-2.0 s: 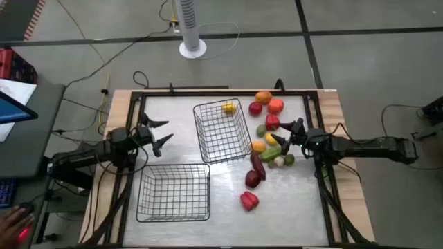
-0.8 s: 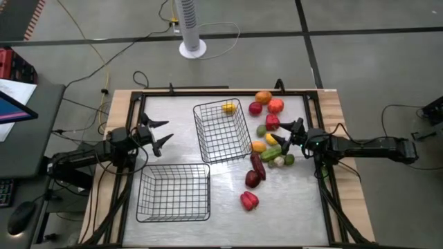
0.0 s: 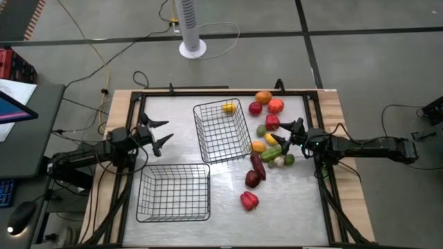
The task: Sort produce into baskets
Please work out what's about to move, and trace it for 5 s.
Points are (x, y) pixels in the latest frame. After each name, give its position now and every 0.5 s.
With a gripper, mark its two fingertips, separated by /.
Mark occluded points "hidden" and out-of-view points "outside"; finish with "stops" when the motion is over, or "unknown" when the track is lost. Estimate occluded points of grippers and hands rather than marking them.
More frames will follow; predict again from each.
robot's left gripper: (169, 123)/(173, 134) (169, 123)/(173, 134) (169, 123)/(173, 134) (169, 123)/(173, 134) (169, 123)/(171, 129) (167, 121)/(171, 127) (158, 112)/(161, 122) (167, 110)/(170, 120) (182, 117)/(183, 129) (175, 113)/(176, 127) (177, 119)/(177, 133)
robot's right gripper: (271, 135)/(277, 124) (271, 135)/(277, 124) (271, 135)/(277, 124) (271, 135)/(277, 124) (271, 134)/(277, 124) (270, 135)/(277, 125) (267, 137)/(272, 124) (266, 149)/(271, 135) (261, 170)/(266, 156) (283, 163)/(294, 149) (288, 162)/(300, 150)

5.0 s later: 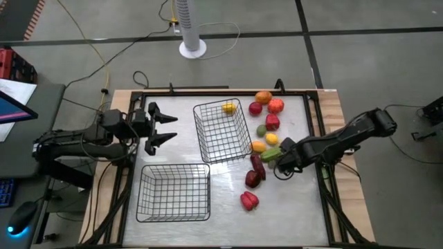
dark green lime: hidden hidden hidden hidden hidden (238, 140) (221, 136) (216, 123) stops
robot's left gripper: (177, 119)/(177, 133) (178, 124)/(177, 137) (178, 123)/(178, 136) (178, 123)/(178, 136) (178, 121)/(179, 134) (179, 124)/(178, 137) (178, 124)/(178, 138) (179, 125)/(178, 138) (179, 126)/(178, 139) stops
robot's right gripper: (288, 162)/(300, 150) (284, 162)/(298, 153) (284, 163)/(294, 156) (284, 158)/(292, 151) (241, 149)/(247, 138) (232, 144)/(238, 132) (252, 147)/(261, 133) (269, 160)/(275, 146) (271, 166)/(276, 153) (273, 169)/(281, 157) (275, 164)/(281, 155)

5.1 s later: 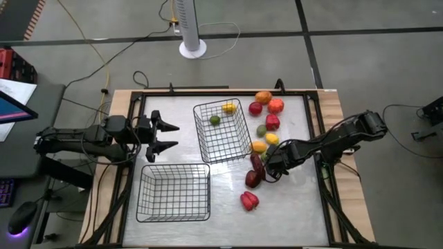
white garlic bulb: hidden hidden hidden hidden hidden hidden (220, 184) (198, 196) (179, 206) stops
robot's right gripper: (275, 165)/(281, 157) (276, 163)/(280, 157) (274, 170)/(283, 158) (275, 168)/(283, 159) (276, 166)/(281, 160) (243, 182)/(245, 172) (219, 194)/(218, 183) (201, 197)/(199, 183) (216, 186)/(217, 169) (239, 198)/(241, 182) (243, 205)/(248, 185)

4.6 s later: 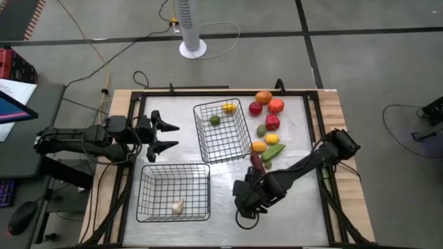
red bell pepper: hidden hidden (249, 201) (249, 198) (248, 195) (218, 191) (186, 190) (168, 193) (161, 196) stops
dark red apple: hidden hidden (253, 179) (252, 178) (250, 174) (249, 174) hidden hidden (248, 175) (247, 174) (224, 185)
robot's right gripper: (241, 202)/(244, 186) (242, 205)/(247, 186) (246, 206)/(253, 188) (246, 204)/(254, 188) (245, 202)/(251, 187) (213, 205)/(216, 185) (198, 190)/(200, 168) (229, 191)/(233, 172) (241, 181)/(249, 165) (241, 180)/(248, 167) (216, 196)/(219, 178)

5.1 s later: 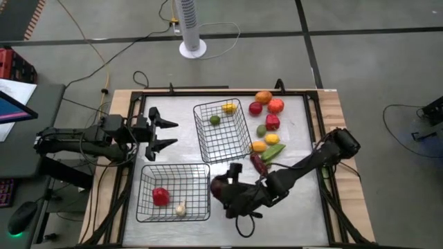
dark red apple: (219, 187) hidden hidden (234, 151) stops
purple sweet potato: (259, 165) (259, 165) (259, 165) (259, 165) (259, 165) (262, 162) (267, 156) (251, 152) (213, 183) (203, 186) (195, 187)
light green gourd: (273, 152) hidden hidden (273, 152) (274, 151) (279, 149) stops
robot's right gripper: (214, 193)/(216, 174) (216, 152)/(223, 134) (239, 157)/(248, 140) (251, 172)/(262, 158) (256, 169)/(265, 158) (259, 169)/(264, 161) (267, 160)/(271, 154) (249, 158)/(254, 152) (213, 187)/(214, 178) (194, 191)/(194, 179) (229, 177)/(233, 162)

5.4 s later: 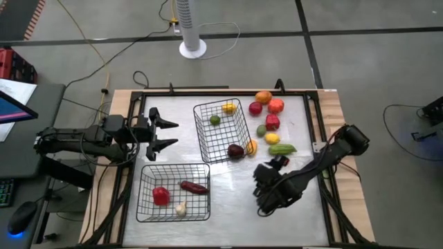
light green gourd: (282, 149) (282, 149) hidden hidden (285, 148) (277, 146) (244, 161) (210, 178) (190, 189) (187, 196) (186, 197)
robot's right gripper: (259, 173)/(267, 161) (280, 156)/(290, 147) (282, 151)/(290, 140) (279, 154)/(286, 140) (277, 153)/(282, 142) (272, 152)/(277, 143) (239, 179)/(240, 169) (203, 180)/(203, 168) (200, 189)/(198, 172) (238, 178)/(242, 162) (257, 168)/(264, 156)

